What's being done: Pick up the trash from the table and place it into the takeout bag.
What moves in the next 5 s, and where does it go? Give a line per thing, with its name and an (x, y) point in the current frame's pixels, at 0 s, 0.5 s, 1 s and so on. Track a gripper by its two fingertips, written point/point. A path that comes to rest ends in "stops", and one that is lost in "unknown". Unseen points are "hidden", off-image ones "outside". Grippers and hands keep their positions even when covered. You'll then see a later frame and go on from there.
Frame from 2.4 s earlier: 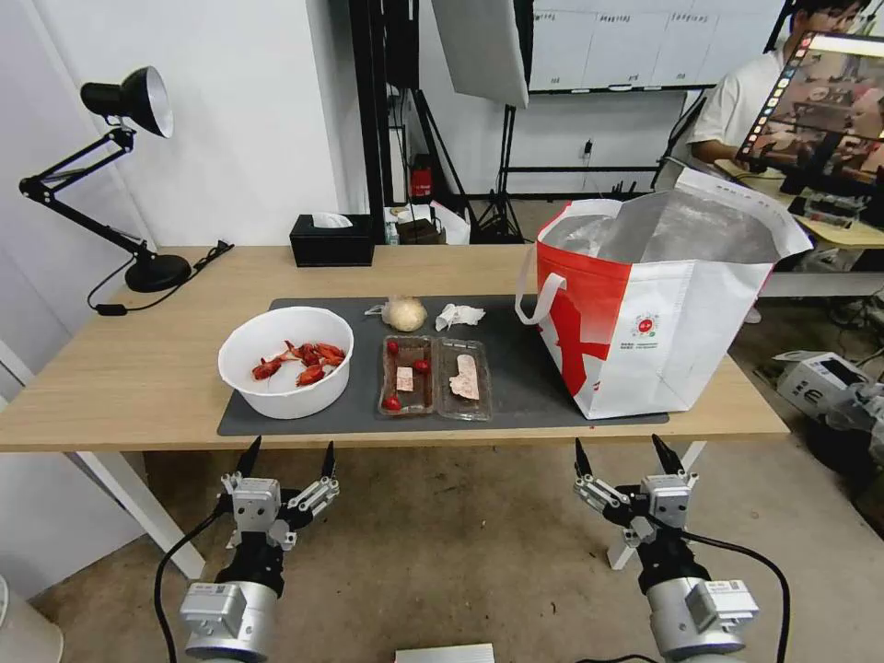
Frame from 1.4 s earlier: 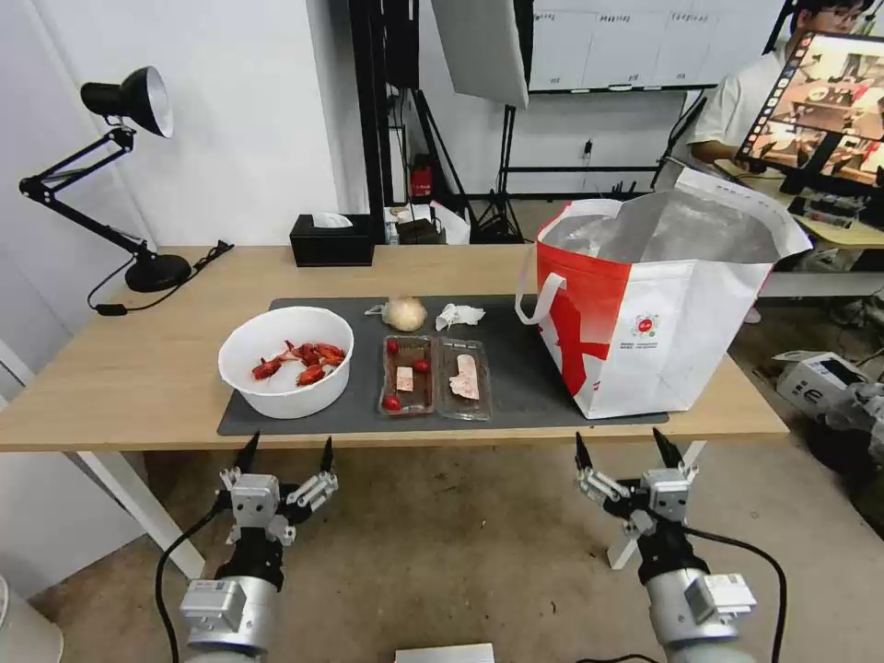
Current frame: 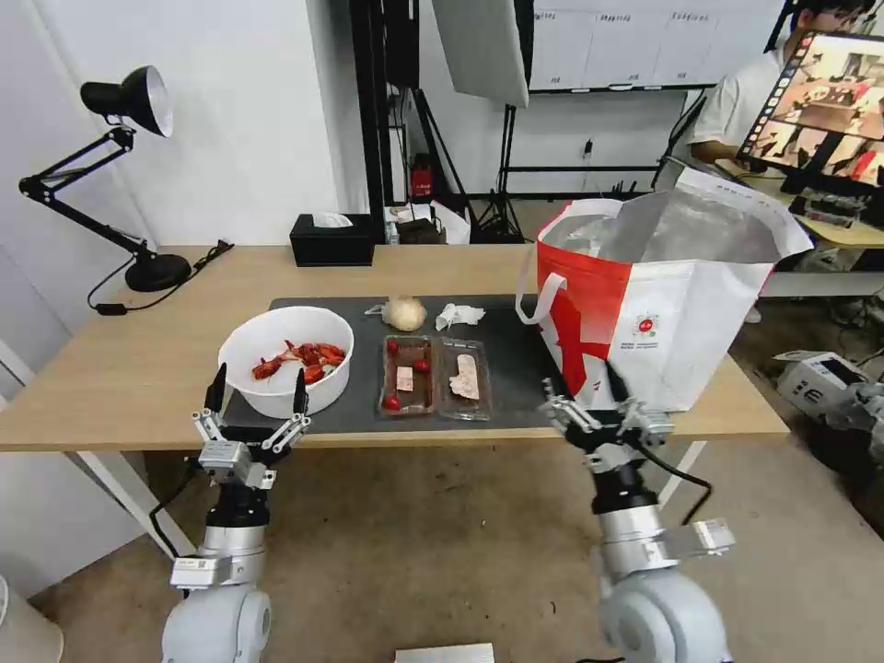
clear plastic clamshell container: (435, 377) (435, 377) (435, 377) (435, 377) (435, 377) (435, 377) (435, 377) (436, 374) (436, 371) (437, 367) (421, 364)
robot's left gripper: (222, 369)/(302, 373) (228, 381)/(309, 387) (234, 390)/(314, 397) (230, 400)/(308, 406) (224, 401)/(302, 406) (218, 402)/(296, 408) (219, 405)/(297, 409) (216, 404)/(294, 408) stops
robot's right gripper: (604, 362)/(547, 356) (519, 405)/(490, 370) (501, 413)/(472, 372) (479, 421)/(449, 380) (468, 423)/(439, 382) (467, 429)/(440, 387) (468, 422)/(441, 381) (462, 420)/(436, 378) (462, 418)/(437, 377) (466, 403)/(434, 369) (451, 395)/(413, 367)

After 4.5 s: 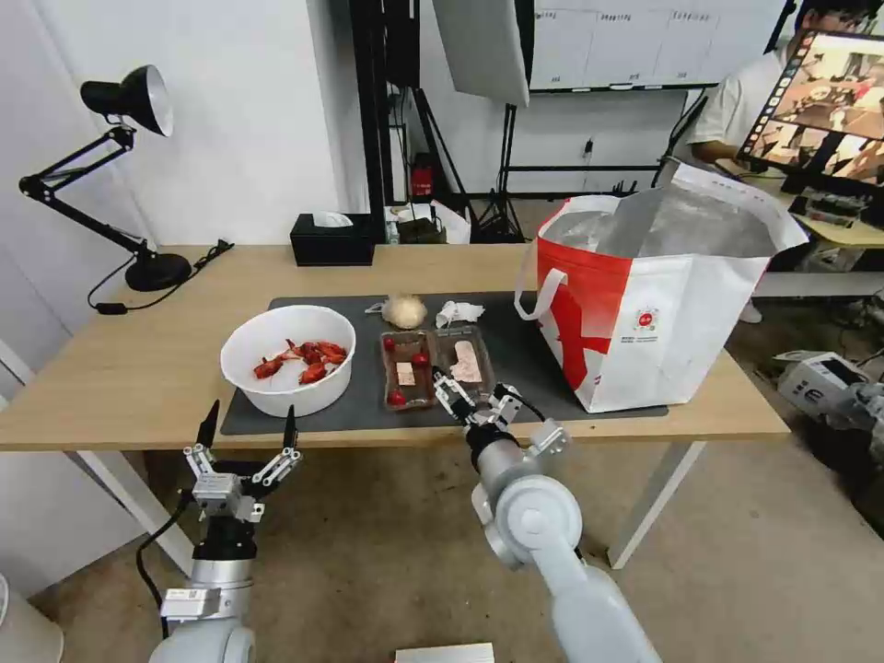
clear plastic clamshell container: (437, 367) (421, 364) (406, 360) stops
robot's left gripper: (215, 406)/(292, 409) (211, 406)/(289, 409) (208, 406)/(286, 409) (205, 401)/(284, 402) (200, 402)/(276, 396) (202, 403)/(275, 396) (207, 406)/(275, 397) (211, 407)/(278, 397) (214, 407)/(278, 394) (218, 408)/(276, 392) (236, 412)/(283, 388)
robot's right gripper: (466, 403)/(434, 369) (451, 395)/(413, 367) (437, 390)/(394, 367) (460, 371)/(412, 355) (484, 343)/(436, 347) (438, 345)/(418, 354) (418, 344)/(418, 344) (412, 347)/(412, 347) (413, 357)/(413, 357) (414, 362)/(413, 363) (413, 368)/(413, 368)

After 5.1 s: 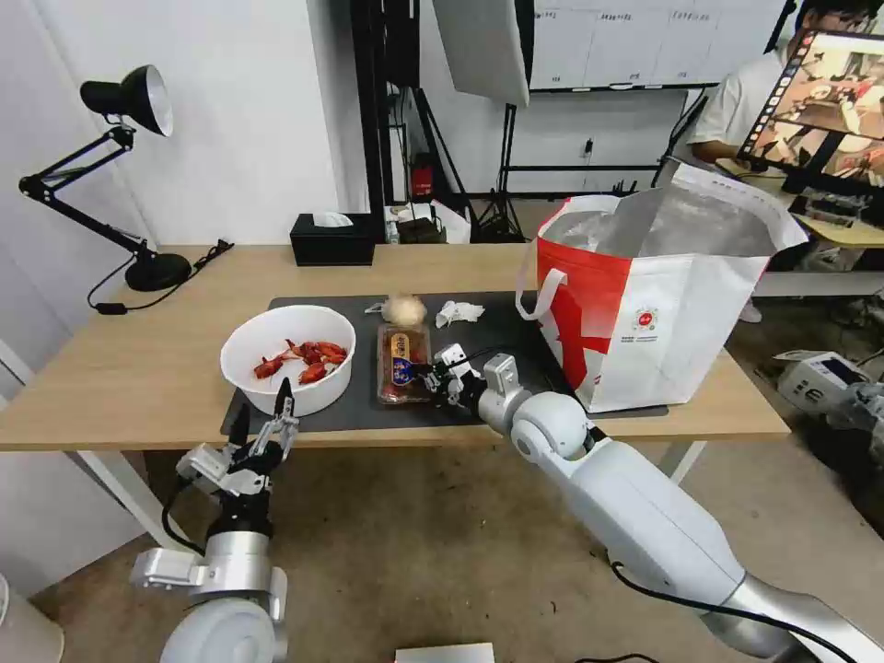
robot's left gripper: (241, 410)/(285, 383) (292, 433)/(318, 391) (314, 428)/(339, 386) (337, 427)/(362, 385) (348, 416)/(372, 376) (357, 398)/(382, 358) (366, 395)/(391, 356) (371, 393)/(396, 355) (376, 389)/(402, 352) (386, 384)/(405, 359) (391, 374)/(395, 368)

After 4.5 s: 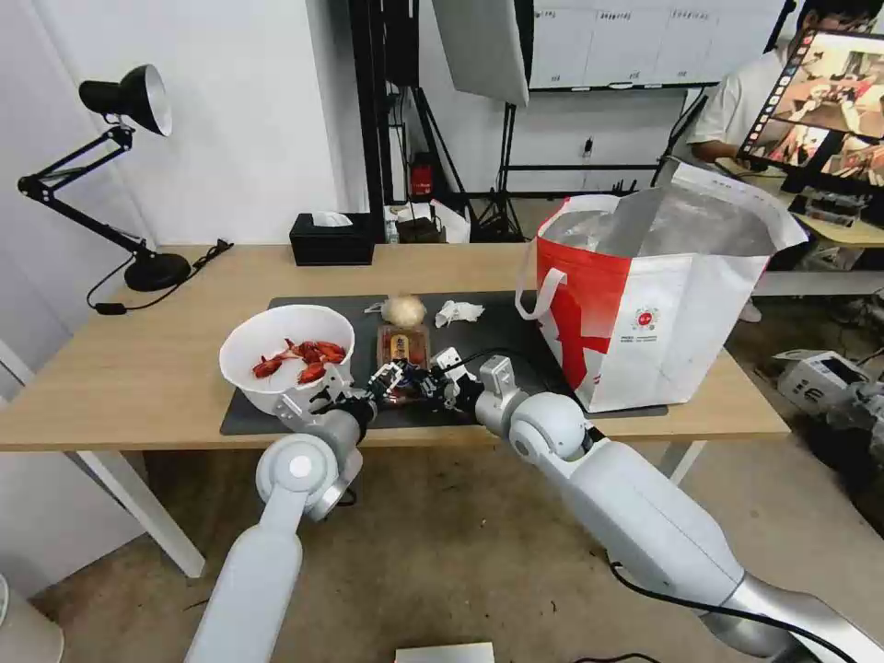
clear plastic clamshell container: (405, 365) (404, 364) (404, 364) (402, 361) (404, 351) (395, 336) (408, 290) (429, 235) (457, 180) (529, 145) (592, 153)
robot's left gripper: (386, 384)/(405, 359) (391, 374)/(395, 368) (392, 371)/(392, 371) (389, 365)/(389, 365) (391, 360)/(391, 360) (386, 350)/(386, 350) (385, 313)/(385, 313) (400, 256)/(401, 256) (437, 192)/(437, 192) (511, 154)/(511, 154) (578, 157)/(578, 157)
robot's right gripper: (409, 375)/(409, 375) (408, 375)/(408, 375) (415, 356)/(404, 364) (470, 352)/(434, 376) (513, 376)/(467, 408) (541, 399)/(488, 423) (541, 408)/(488, 433) (547, 412)/(495, 438) (560, 410)/(506, 437) (567, 407)/(513, 433) (565, 405)/(509, 430)

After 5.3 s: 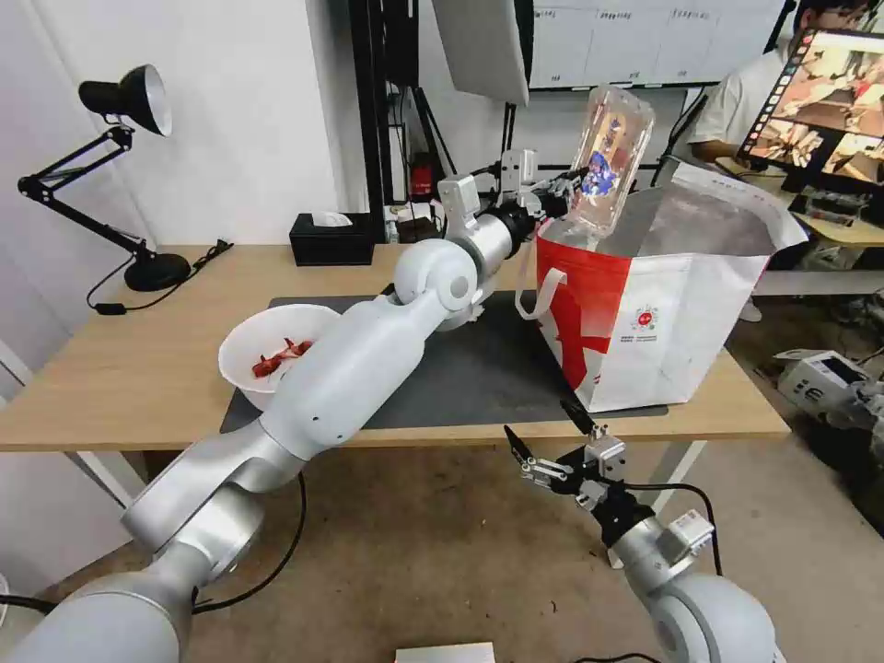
clear plastic clamshell container: (608, 162) (613, 181) hidden hidden hidden hidden hidden hidden hidden hidden hidden
robot's left gripper: (585, 170)/(585, 170) (594, 186)/(595, 186) (585, 197)/(598, 197) (568, 199)/(614, 201) (551, 180)/(609, 191) (475, 156)/(530, 182) (353, 190)/(411, 209) (264, 271)/(326, 279) (230, 356)/(295, 358) (215, 395)/(283, 396) (207, 405)/(275, 404)
robot's right gripper: (564, 404)/(508, 428) (563, 403)/(507, 426) (563, 402)/(507, 424) (564, 401)/(508, 423) (566, 399)/(510, 422) (570, 393)/(514, 415) (571, 389)/(515, 411) (581, 386)/(524, 406) (613, 399)/(551, 408) (608, 400)/(547, 409) (605, 401)/(544, 410)

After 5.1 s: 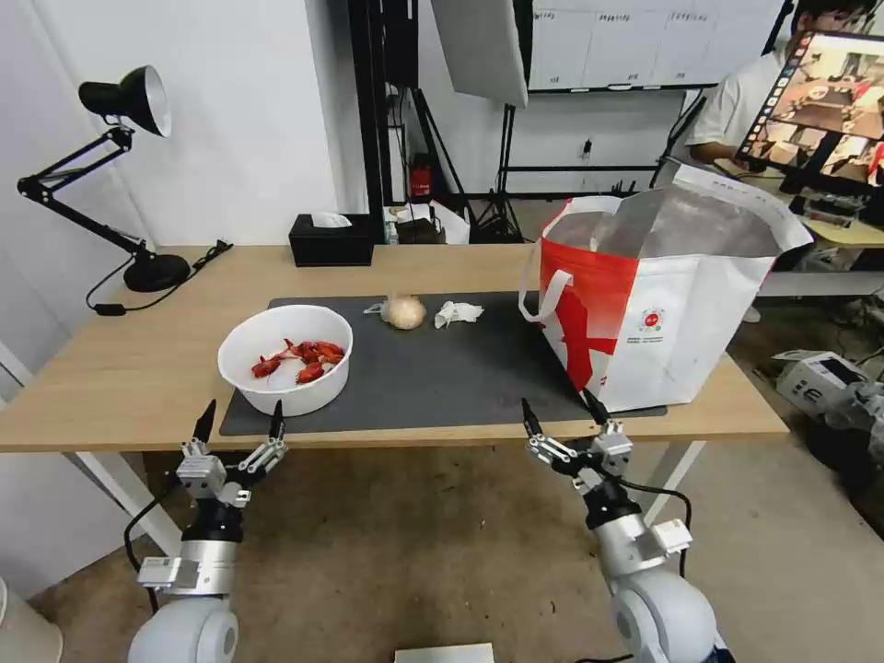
robot's left gripper: (207, 404)/(275, 403) (216, 407)/(283, 407) (225, 416)/(293, 415) (224, 417)/(292, 415) (223, 415)/(291, 413) (224, 413)/(291, 410) (222, 416)/(288, 412) stops
robot's right gripper: (600, 400)/(540, 409) (569, 385)/(512, 397) (532, 355)/(479, 368) (519, 333)/(470, 341) (497, 308)/(450, 314) (489, 294)/(443, 299) (487, 297)/(443, 300) (481, 304)/(438, 309) (465, 308)/(440, 311) (452, 315)/(450, 315) (455, 308)/(455, 308)

